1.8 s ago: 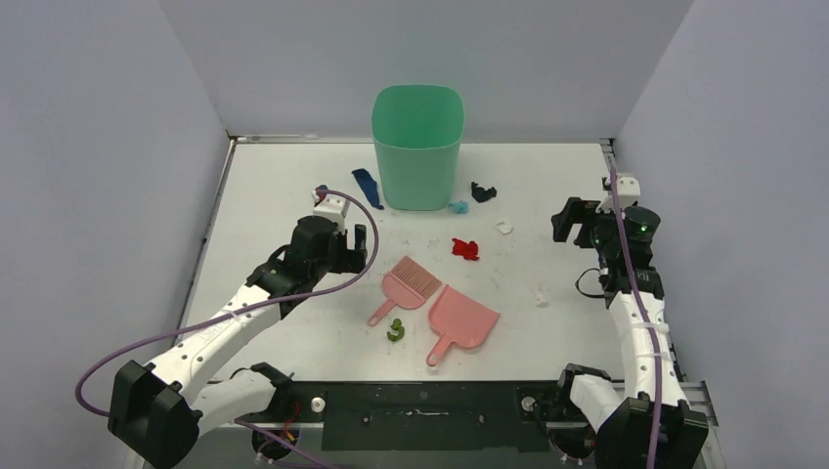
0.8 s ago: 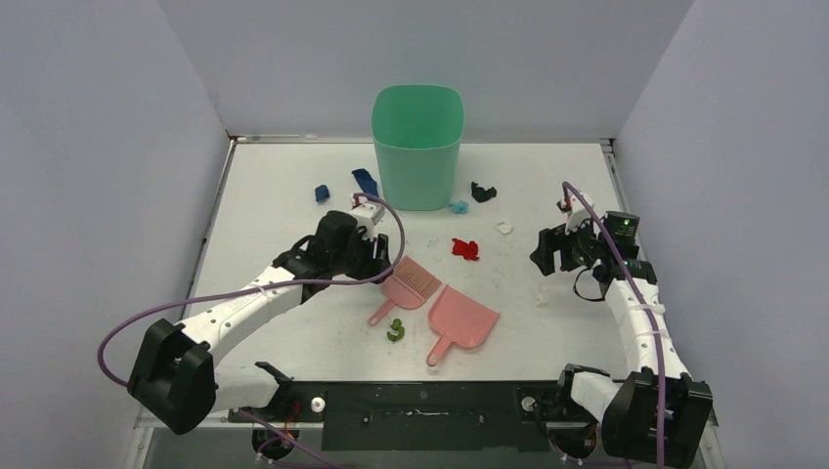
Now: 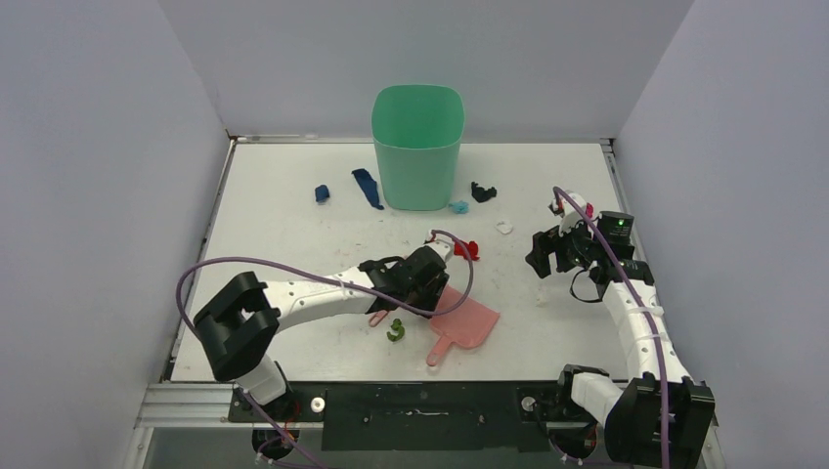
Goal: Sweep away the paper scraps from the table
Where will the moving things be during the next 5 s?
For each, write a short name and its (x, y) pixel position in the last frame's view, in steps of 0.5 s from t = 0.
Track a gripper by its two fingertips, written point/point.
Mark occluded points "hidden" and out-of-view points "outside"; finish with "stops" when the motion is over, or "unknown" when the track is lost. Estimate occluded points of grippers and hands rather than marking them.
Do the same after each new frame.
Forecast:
robot's left gripper: (421, 302)/(433, 307) (430, 305)/(436, 308) (449, 304)/(449, 304) (441, 297)/(449, 301) (375, 287)/(395, 293) (377, 303)/(390, 307) (382, 311)/(391, 314) (387, 312)/(390, 313) (416, 275)/(416, 275) (355, 274)/(372, 276) (293, 268)/(326, 259)
robot's right gripper: (526, 258)/(551, 244) (526, 259)/(550, 245) (526, 259)/(550, 245) (526, 260)/(550, 245) (525, 260)/(550, 246) (525, 260)/(550, 246) (525, 261)/(550, 246) (525, 261)/(549, 246) (490, 278)/(504, 249) (443, 305)/(441, 276) (406, 312)/(395, 286)

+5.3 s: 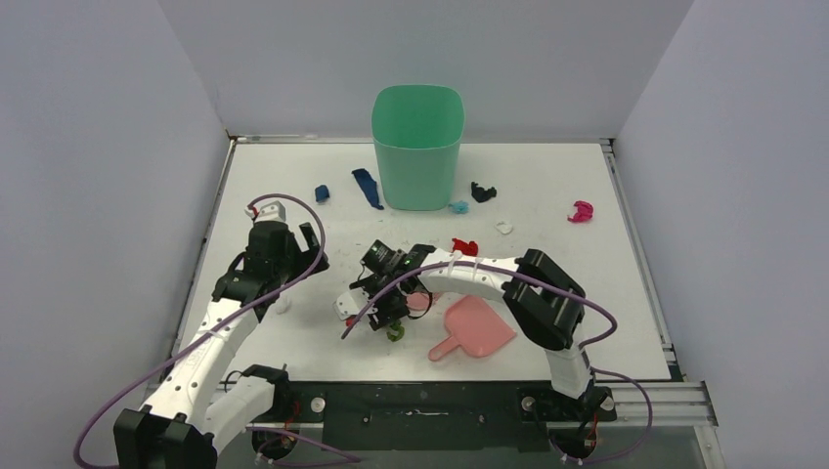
pink hand brush: (416, 290) (419, 290) (421, 290) (428, 293) (429, 290) (418, 275) (418, 278) (421, 282) (419, 285) (421, 296) (424, 308)
robot's left gripper: (292, 269)/(324, 257) (294, 269)/(325, 257) (299, 268)/(329, 257) (303, 269)/(332, 258) (324, 264)/(347, 258) (367, 276)/(381, 275) (380, 276)/(391, 274) (388, 272)/(396, 270) (397, 269)/(398, 268) (399, 280)/(400, 280) (400, 289)/(401, 290)
robot's right gripper: (386, 316)/(376, 298) (392, 319)/(381, 302) (398, 316)/(387, 301) (401, 315)/(397, 309) (402, 286)/(400, 280) (393, 273)/(393, 266) (397, 277)/(397, 270) (402, 280)/(401, 273) (404, 281)/(404, 271) (423, 286)/(419, 248) (435, 312)/(428, 289)

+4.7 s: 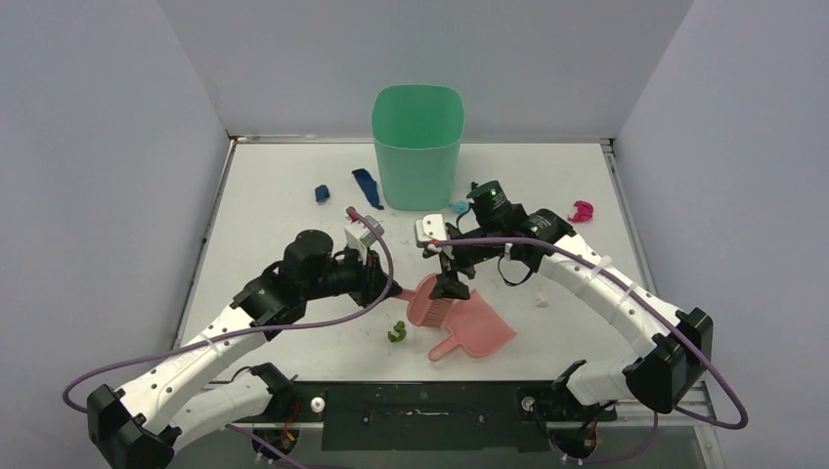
pink hand brush: (424, 301) (424, 312) (428, 322) (433, 329) (429, 327) (394, 293) (348, 261) (312, 244) stops
robot's left gripper: (400, 286)/(401, 287) (402, 291)/(403, 292) (402, 308)/(407, 320) (408, 317)/(410, 321) (411, 319)/(412, 320) (382, 295)/(383, 296) (320, 265)/(322, 266) (299, 260)/(301, 260) stops
robot's right gripper: (429, 296)/(423, 261) (431, 309)/(429, 300) (435, 320)/(434, 318) (438, 324)/(437, 322) (440, 326)/(436, 319) (451, 294)/(454, 267) (478, 276)/(486, 255) (471, 316)/(475, 296) (502, 317)/(504, 303) (520, 339)/(518, 308) (516, 347)/(509, 316)

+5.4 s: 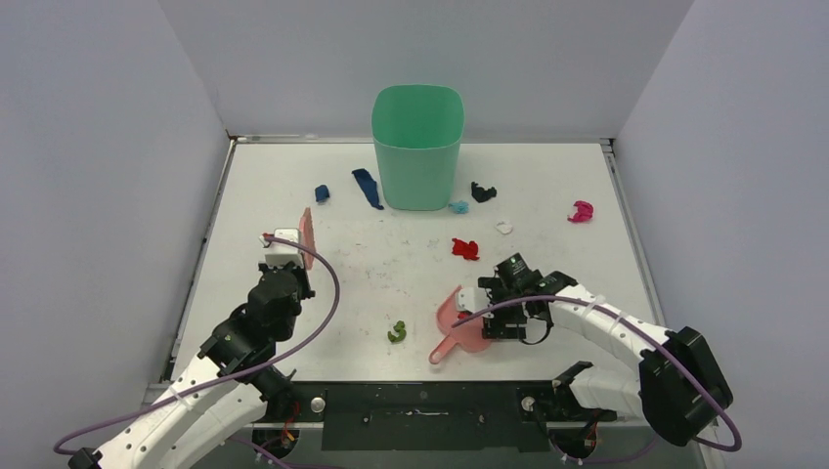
pink hand brush: (304, 245) (308, 247) (313, 247) (315, 247) (316, 246) stops
pink dustpan: (465, 324) (460, 321) (459, 321) (447, 324) (434, 326) (429, 329) (432, 329) (448, 321) (457, 307) stops
green paper scrap: (396, 332) (396, 332) (396, 332) (396, 332) (396, 333) (391, 342) (391, 342) (393, 367) (394, 380) stops
robot's right gripper: (503, 330)/(501, 301) (483, 282)/(495, 256) (484, 292)/(496, 273) (487, 314)/(495, 301) (463, 309)/(467, 303) (462, 304)/(469, 293) (455, 321)/(458, 315) (460, 311)/(461, 310) (466, 288)/(474, 273) (488, 323)/(495, 298) (490, 325)/(496, 302)

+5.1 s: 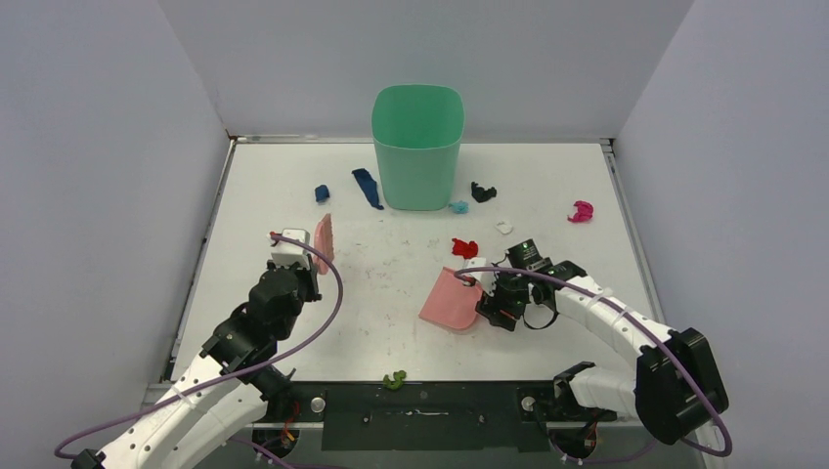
pink hand brush: (321, 251) (333, 254) (417, 324) (383, 318) hidden hidden hidden (311, 298) (347, 281) hidden hidden
pink dustpan: (459, 302) (459, 302) (467, 256) (471, 252) (474, 249) (475, 248) stops
green paper scrap: (394, 380) (394, 380) (394, 380) (365, 347) hidden hidden hidden (277, 301) (277, 301) (277, 301) (326, 308)
white paper scrap: hidden hidden hidden hidden (281, 306) (281, 306) (281, 306) (311, 316) (358, 312) (364, 311) (364, 316)
robot's left gripper: (313, 265)/(315, 265) (323, 266)/(324, 266) (392, 320)/(393, 320) (363, 347)/(364, 348) (340, 283)/(342, 283) (286, 261)/(288, 261) (280, 258)/(281, 258) (314, 287)/(316, 287) (354, 273)/(355, 273) (299, 253)/(300, 253) (319, 273)/(321, 274)
robot's right gripper: (491, 323)/(497, 303) (497, 323)/(499, 316) (503, 289)/(507, 282) (506, 285)/(511, 279) stops

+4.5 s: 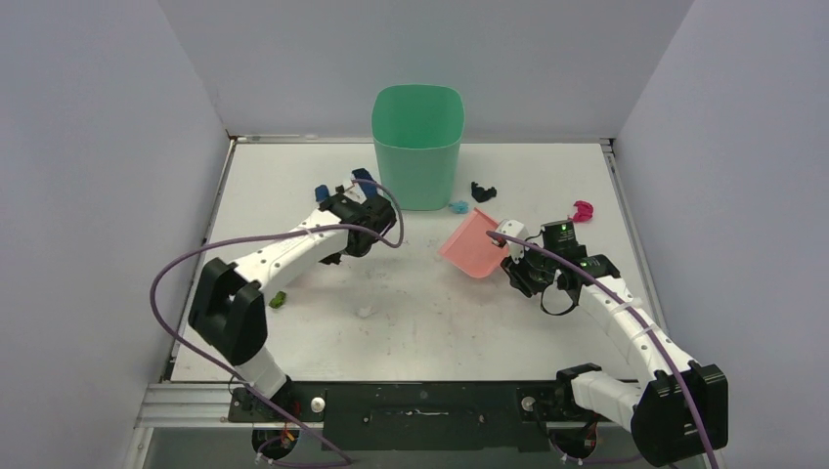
pink hand brush: hidden hidden (347, 268) (340, 216) (341, 161) (356, 172) (335, 211) (303, 189) (298, 180) (305, 178) (317, 202)
green paper scrap: (277, 301) (326, 308) (364, 311) (388, 308) stops
long dark blue paper scrap: (368, 188) (368, 188) (368, 188) (368, 188) (368, 188) (366, 192) (348, 228) (346, 234) stops
small dark blue paper scrap: (321, 193) (321, 193) (321, 193) hidden (321, 193) (321, 193) (321, 193) (321, 193) (321, 193) (321, 193) (323, 211)
white paper scrap: (364, 311) (364, 316) (373, 320) (394, 322) stops
robot's left gripper: (299, 253)/(301, 253) (319, 273)/(320, 274) (374, 267)/(375, 267) (342, 212)/(344, 212) (335, 161)/(336, 161) (351, 169)/(352, 168) (326, 215)/(327, 214) (291, 201)/(293, 200) (283, 182)/(284, 181) (297, 176)/(298, 175) (312, 211)/(312, 210)

